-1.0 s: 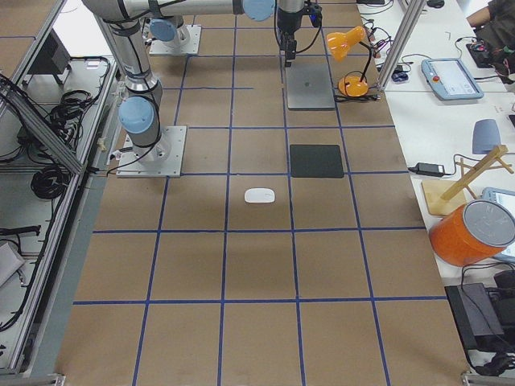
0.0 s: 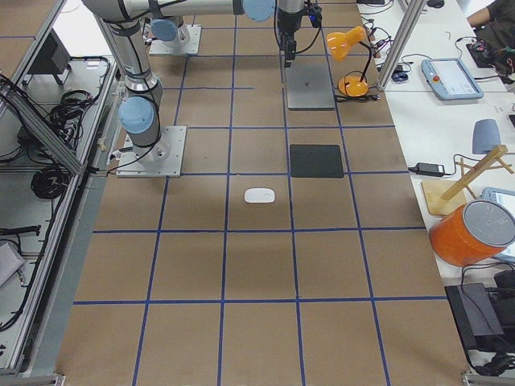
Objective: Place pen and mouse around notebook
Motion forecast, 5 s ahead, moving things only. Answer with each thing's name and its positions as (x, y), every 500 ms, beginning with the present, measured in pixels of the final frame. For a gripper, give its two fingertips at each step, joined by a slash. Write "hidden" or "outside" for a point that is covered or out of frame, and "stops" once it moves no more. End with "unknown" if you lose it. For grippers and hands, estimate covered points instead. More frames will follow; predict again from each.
white computer mouse: (259, 195) (259, 195) (259, 195) (259, 195) (259, 195) (259, 195) (266, 191) (298, 168) (313, 157) stops
pink pen: hidden hidden (260, 14) (260, 14) (260, 14) (260, 14) (261, 16) (266, 27) (264, 47) (261, 67) (261, 78)
left gripper: outside outside (269, 11)/(269, 5) (266, 14)/(266, 9) (263, 18)/(263, 12) (263, 16)/(263, 13) (264, 17)/(264, 15) (270, 27)/(268, 25) (268, 46)/(265, 44) (264, 65)/(260, 64) (266, 75)/(259, 73)
right gripper: (288, 67)/(288, 60) (284, 116)/(285, 108) (280, 164)/(282, 154) (271, 186)/(272, 175) (262, 204)/(263, 192) (261, 203)/(262, 192) (266, 198)/(267, 187) (298, 174)/(299, 164) (313, 164)/(314, 154) (313, 157)/(314, 146) (312, 139)/(314, 129)

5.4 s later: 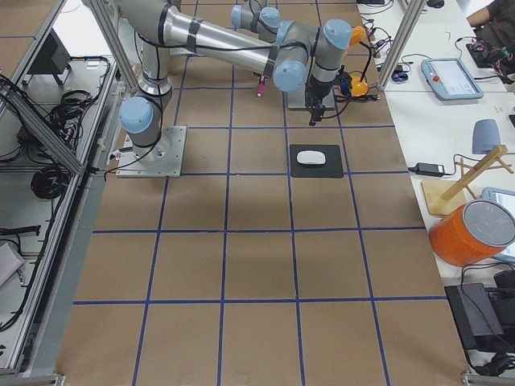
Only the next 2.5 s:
right gripper: (312, 125)/(314, 116) (302, 99)/(304, 90) (297, 86)/(298, 77) (294, 82)/(295, 74) (293, 75)/(295, 67) (294, 68)/(295, 60)

